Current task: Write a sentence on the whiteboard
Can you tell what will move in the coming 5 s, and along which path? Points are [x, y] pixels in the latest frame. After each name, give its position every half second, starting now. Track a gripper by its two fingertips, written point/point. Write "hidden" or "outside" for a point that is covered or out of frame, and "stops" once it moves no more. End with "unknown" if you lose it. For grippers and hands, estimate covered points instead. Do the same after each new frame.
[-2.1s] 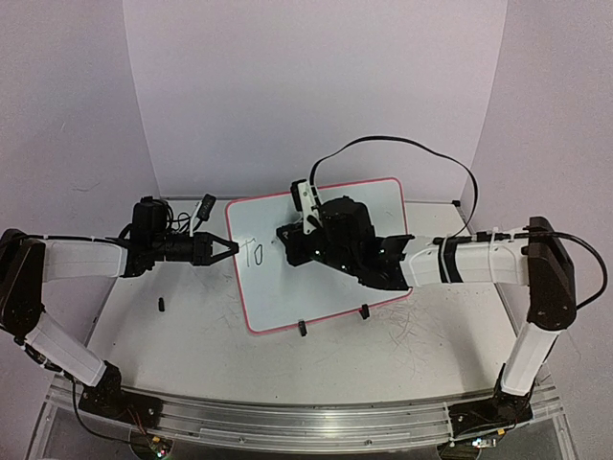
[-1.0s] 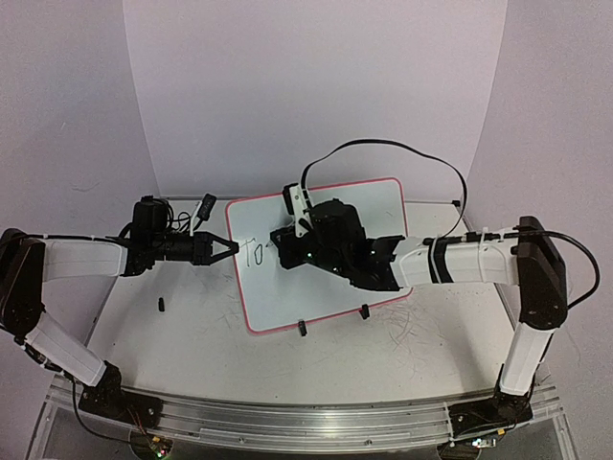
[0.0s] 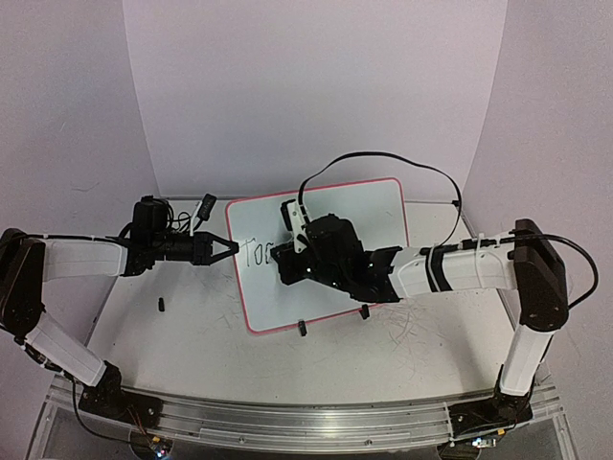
whiteboard marker: [279, 251] [281, 237] [283, 222] [282, 227] [282, 240] [289, 238] [293, 234] [293, 236] [292, 241] [290, 247] [292, 233]
robot's right gripper: [275, 251]/[278, 250] [277, 236]/[280, 235] [279, 218]/[282, 217] [277, 225]/[280, 224] [279, 243]/[282, 242] [284, 238]/[287, 237] [290, 233]/[293, 232] [285, 229]/[288, 228] [283, 240]/[286, 239] [286, 247]/[289, 247] [288, 232]/[291, 231]

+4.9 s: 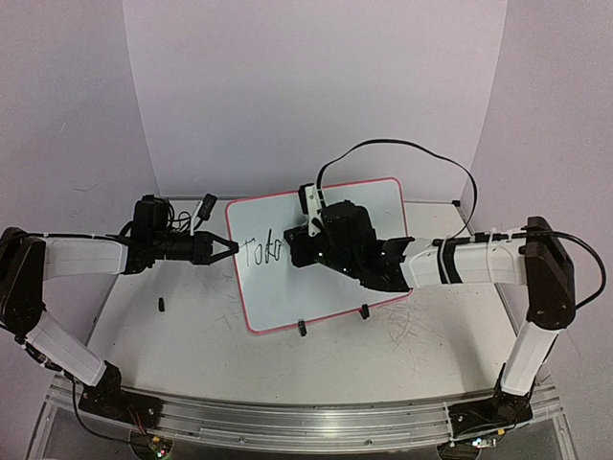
whiteboard marker: [292, 234] [292, 231] [296, 244] [300, 235] [297, 233] [297, 237] [298, 241] [303, 228] [302, 243] [298, 259] [330, 232]
robot's right gripper: [288, 233]/[291, 233] [288, 231]/[291, 231] [292, 244]/[295, 243] [293, 232]/[296, 231] [293, 230]/[296, 230] [293, 239]/[296, 238] [296, 240]/[299, 239] [300, 223]/[303, 223] [298, 235]/[301, 234] [293, 259]/[296, 259] [326, 231]/[329, 230]

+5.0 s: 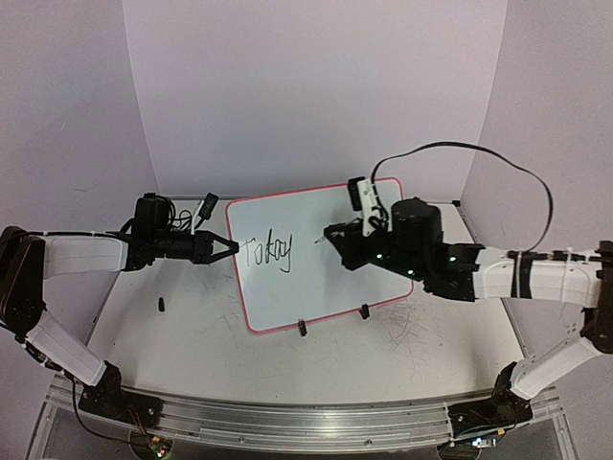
whiteboard marker: [330, 232] [333, 238] [327, 221] [320, 222] [311, 221] [307, 218] [305, 221] [309, 226] [320, 215] [319, 224] [316, 227]
robot's right gripper: [326, 231]/[329, 230] [328, 238]/[331, 237] [321, 220]/[324, 219] [312, 222]/[315, 222] [305, 220]/[308, 219] [301, 219]/[304, 218] [299, 220]/[302, 220] [304, 224]/[307, 223] [314, 218]/[317, 218] [312, 225]/[315, 224] [312, 227]/[315, 227]

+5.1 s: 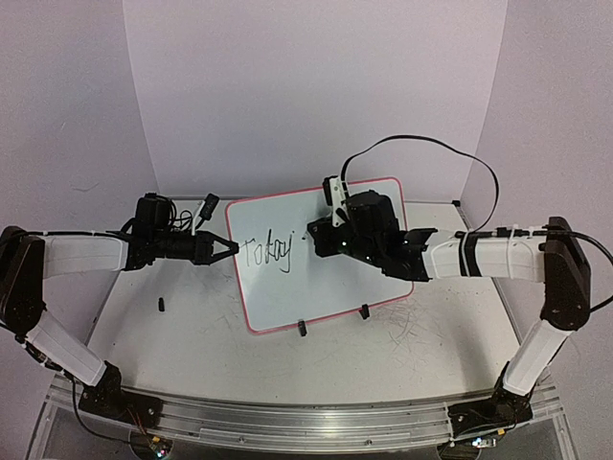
whiteboard marker: [315, 227] [311, 230] [314, 234] [318, 240] [309, 241] [337, 228] [335, 230] [334, 225] [333, 223] [332, 223] [333, 234]
robot's right gripper: [311, 226]/[314, 226] [305, 230]/[308, 229] [308, 234]/[311, 233] [313, 240]/[316, 239] [304, 241]/[307, 240] [338, 224]/[341, 224] [328, 233]/[331, 232] [330, 226]/[333, 226] [324, 223]/[327, 222] [326, 223]/[329, 222] [327, 235]/[330, 234]

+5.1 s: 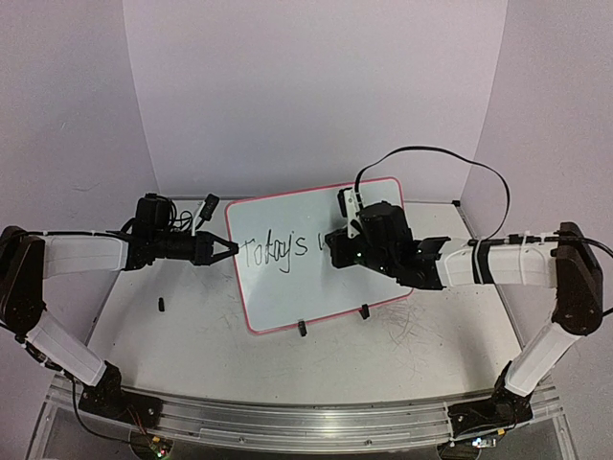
whiteboard marker: [333, 237] [337, 227] [340, 223] [333, 244] [331, 238] [349, 228] [344, 225] [343, 226] [346, 231] [347, 218] [345, 219]
robot's right gripper: [329, 237]/[332, 237] [334, 220]/[337, 220] [334, 220]/[337, 219] [330, 253]/[333, 252] [331, 245]/[334, 244] [341, 232]/[344, 231] [338, 224]/[341, 224] [336, 223]/[339, 223] [342, 230]/[345, 230] [341, 217]/[344, 217] [336, 226]/[339, 226]

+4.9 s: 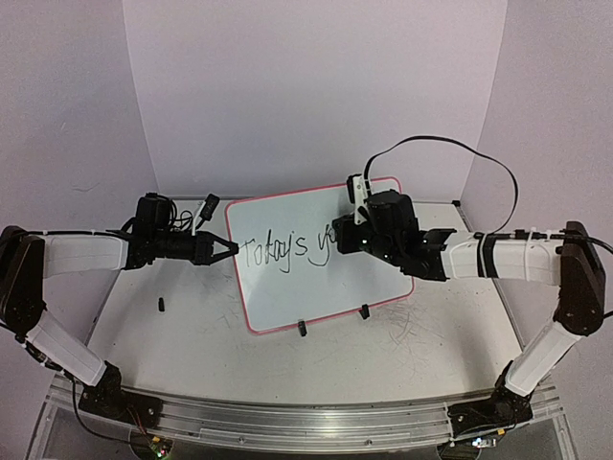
whiteboard marker: [341, 223] [355, 212] [352, 218] [351, 218] [352, 222] [354, 224] [356, 216] [360, 226] [359, 217] [359, 217] [361, 225]
robot's right gripper: [336, 223]/[339, 222] [352, 209]/[355, 209] [347, 218]/[350, 218] [344, 218]/[347, 218] [344, 229]/[347, 229] [350, 220]/[353, 219] [350, 216]/[353, 216] [356, 223]/[359, 223] [353, 216]/[356, 216] [354, 216]/[357, 215] [357, 225]/[360, 225]

